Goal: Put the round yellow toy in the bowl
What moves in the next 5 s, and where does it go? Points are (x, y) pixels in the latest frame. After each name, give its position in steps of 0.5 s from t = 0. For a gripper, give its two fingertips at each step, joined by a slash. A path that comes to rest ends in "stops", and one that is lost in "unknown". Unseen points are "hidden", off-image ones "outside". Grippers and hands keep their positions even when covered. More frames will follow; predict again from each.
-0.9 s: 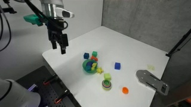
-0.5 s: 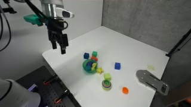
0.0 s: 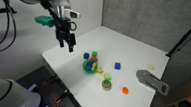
gripper: (71, 52)/(62, 48) (86, 52)/(78, 47) (100, 56)/(93, 51) (105, 62)/(101, 55) (107, 62)/(104, 54) (107, 67)/(105, 59) (104, 71)/(103, 63) (102, 71)/(101, 65) (101, 69)/(101, 68) (102, 67)/(102, 67) (102, 68)/(102, 64)

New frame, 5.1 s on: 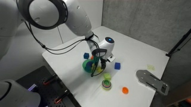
yellow spiky ball toy: (100, 70) (100, 69) (100, 69) (101, 61) (98, 56) (94, 58) (91, 61) (90, 62) stops
gripper: (102, 69)/(101, 63) (101, 68)/(100, 65) (101, 67)/(101, 66) (102, 60)/(102, 59) (99, 55)/(99, 54) (94, 55)/(94, 54) (92, 59)/(91, 59) (91, 62)/(90, 59) (94, 60)/(91, 53) (96, 56)/(91, 50) (92, 49)/(87, 43)

